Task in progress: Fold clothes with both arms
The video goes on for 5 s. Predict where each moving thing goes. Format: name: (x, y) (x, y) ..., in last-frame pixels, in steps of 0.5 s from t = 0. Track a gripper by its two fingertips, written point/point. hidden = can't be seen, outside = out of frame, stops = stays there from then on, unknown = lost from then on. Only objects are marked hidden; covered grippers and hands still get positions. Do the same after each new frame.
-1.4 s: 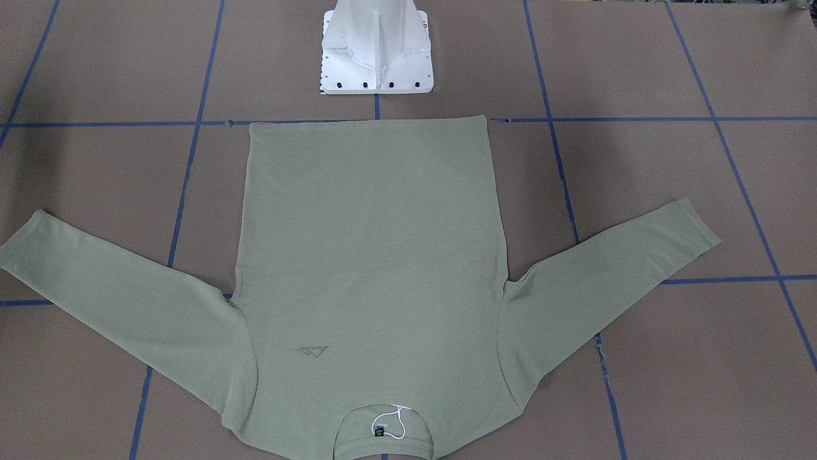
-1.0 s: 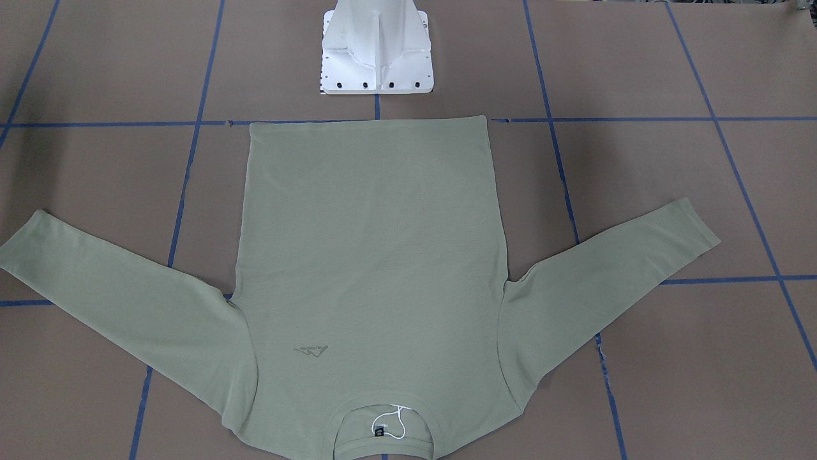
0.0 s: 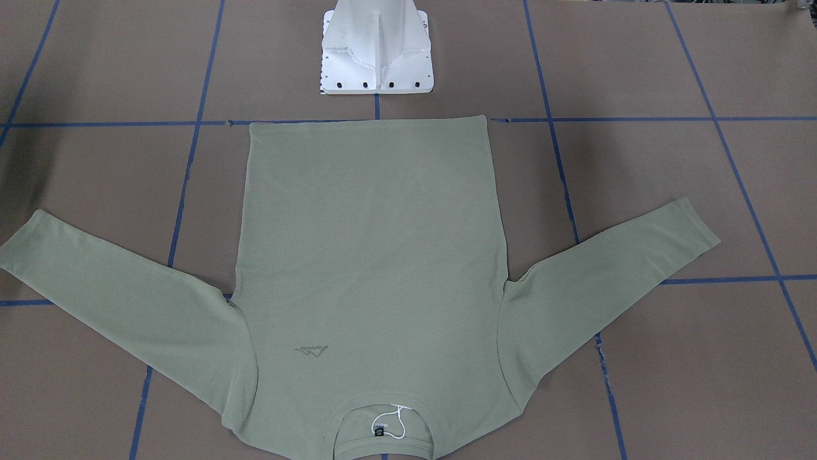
green long-sleeved shirt: (366, 298) (366, 298) (366, 298) (366, 298) (366, 298) (369, 298) (372, 299) (376, 299) (386, 298) (395, 297) (403, 296)
robot's right gripper: outside outside (13, 260)/outside (15, 258)/outside (12, 258)/outside (10, 258)/(8, 258) (31, 251)/(30, 252) (152, 253)/(151, 253) (339, 273)/(338, 272) (467, 281)/(465, 280) (495, 280)/(493, 279)

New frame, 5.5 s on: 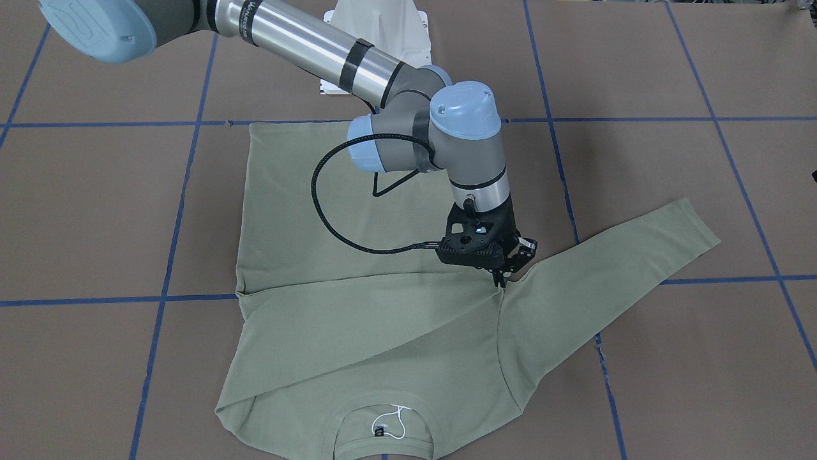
green long-sleeved shirt: (403, 296) (403, 296) (403, 296) (403, 296) (403, 296) (403, 296) (403, 296) (402, 296) (395, 297) (379, 298) (371, 295)
robot's left gripper: outside/(816, 180) outside/(780, 179) (785, 209)/(745, 198) (744, 234)/(712, 229) (733, 241)/(703, 237) (724, 240)/(696, 236) (716, 240)/(696, 237) (697, 236)/(696, 236) (640, 210)/(639, 210) (439, 210)/(438, 209) (267, 256)/(265, 256)
robot's right gripper: (506, 288)/(504, 288) (525, 294)/(504, 290) (564, 272)/(509, 262) (504, 262)/(452, 253) (487, 261)/(437, 253) (485, 261)/(435, 253) (484, 261)/(435, 253) (483, 260)/(433, 252) (381, 245)/(336, 244) (249, 261)/(203, 261) (144, 246)/(99, 251)

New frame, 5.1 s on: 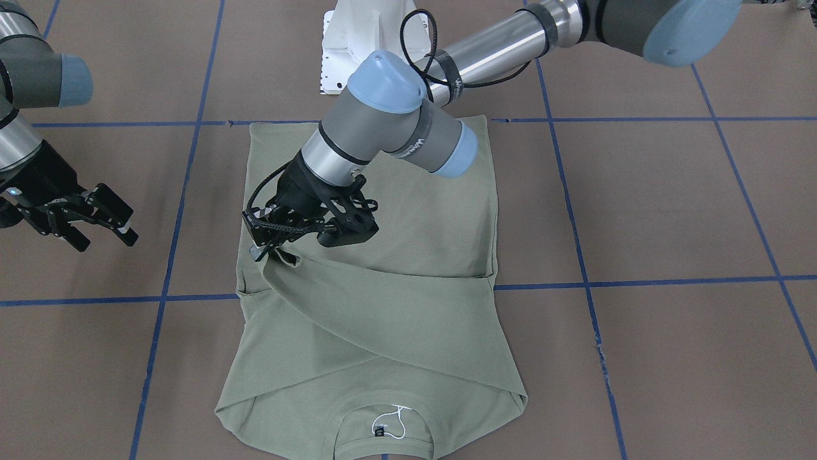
robot's left gripper: (259, 258)/(258, 258) (248, 263)/(238, 265) (247, 250)/(212, 252) (308, 207)/(279, 204) (396, 158)/(368, 151) (439, 154)/(412, 146) stops
robot's right gripper: (136, 245)/(91, 250) (123, 243)/(78, 247) (124, 242)/(79, 247) (159, 223)/(120, 224) (238, 188)/(206, 184) (273, 158)/(243, 153) (273, 148)/(245, 141) (269, 141)/(243, 135) stops

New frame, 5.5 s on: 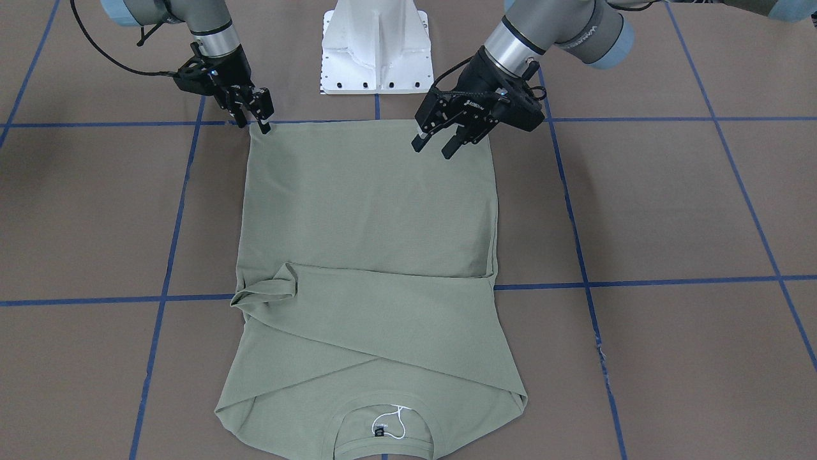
green long-sleeved shirt: (370, 295) (370, 295) (370, 295) (370, 294) (370, 294) (370, 294) (370, 294) (370, 293) (370, 285) (370, 276) (370, 267)
robot's left gripper: (442, 158)/(414, 150) (443, 158)/(415, 151) (444, 159)/(416, 152) (468, 163)/(440, 161) (493, 131)/(468, 135) (493, 122)/(470, 128) (493, 126)/(472, 132) (489, 124)/(469, 130) (477, 125)/(475, 125) (466, 97)/(465, 97) (473, 57)/(472, 57)
robot's right gripper: (268, 134)/(247, 128) (266, 132)/(249, 128) (257, 128)/(256, 128) (252, 117)/(251, 117) (251, 114)/(250, 114) (251, 114)/(250, 114) (251, 114)/(250, 114) (251, 113)/(250, 113) (252, 113)/(252, 113) (258, 102)/(257, 102) (259, 80)/(258, 80)

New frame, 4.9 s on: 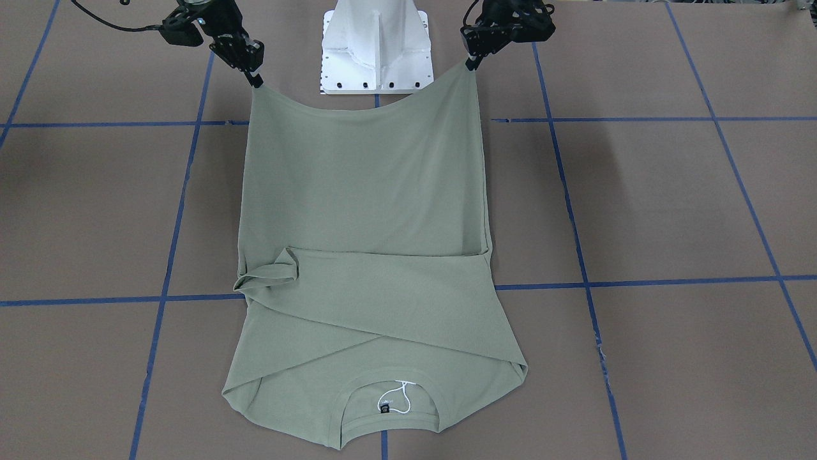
green long-sleeved shirt: (370, 268) (371, 260) (373, 269) (375, 293) (377, 312) stops
robot's left gripper: (472, 61)/(471, 61) (467, 68)/(466, 67) (487, 149)/(485, 149) (522, 216)/(521, 216) (525, 286)/(524, 286) (532, 320)/(531, 320) (533, 326)/(532, 326) (534, 326)/(532, 326) (543, 320)/(525, 323) (542, 312)/(521, 314) (535, 302)/(514, 303)
robot's right gripper: (260, 82)/(259, 82) (248, 95)/(247, 95) (252, 180)/(251, 180) (228, 260)/(227, 260) (227, 327)/(225, 326) (226, 365)/(224, 365) (225, 371)/(223, 371) (227, 372)/(226, 371) (247, 370)/(224, 359) (260, 292)/(232, 282) (250, 253)/(222, 240)

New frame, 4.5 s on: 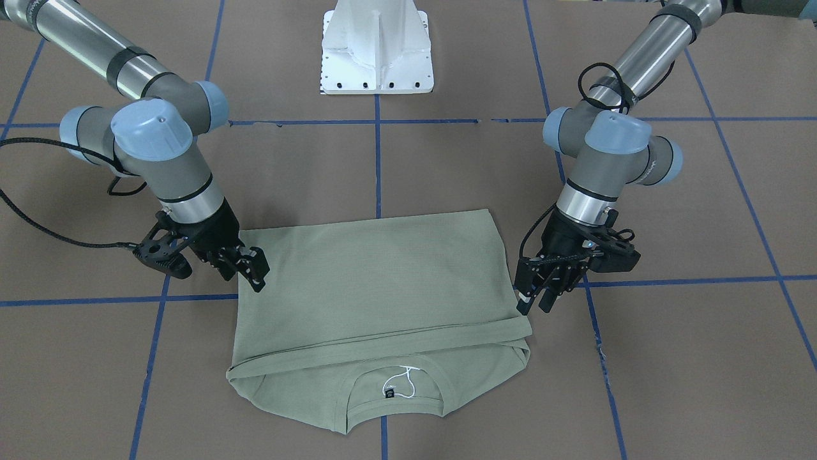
green long-sleeved shirt: (377, 316) (377, 316) (377, 316) (373, 310) (340, 255) (307, 201) (291, 171) (291, 165) stops
robot's left gripper: (543, 312)/(522, 314) (535, 302)/(514, 303) (536, 302)/(515, 303) (536, 302)/(516, 303) (535, 301)/(514, 302) (517, 262)/(497, 260) (498, 208)/(477, 204) (467, 178)/(447, 176) (439, 165)/(418, 167) (431, 163)/(410, 166) (433, 172)/(413, 175)
robot's right gripper: (259, 295)/(232, 284) (250, 254)/(223, 241) (258, 246)/(234, 231) (249, 239)/(246, 237) (230, 190)/(229, 190) (232, 83)/(231, 82) (258, 13)/(253, 11) (272, 36)/(242, 23) (247, 96)/(219, 78) (241, 130)/(215, 109) (240, 134)/(214, 113)

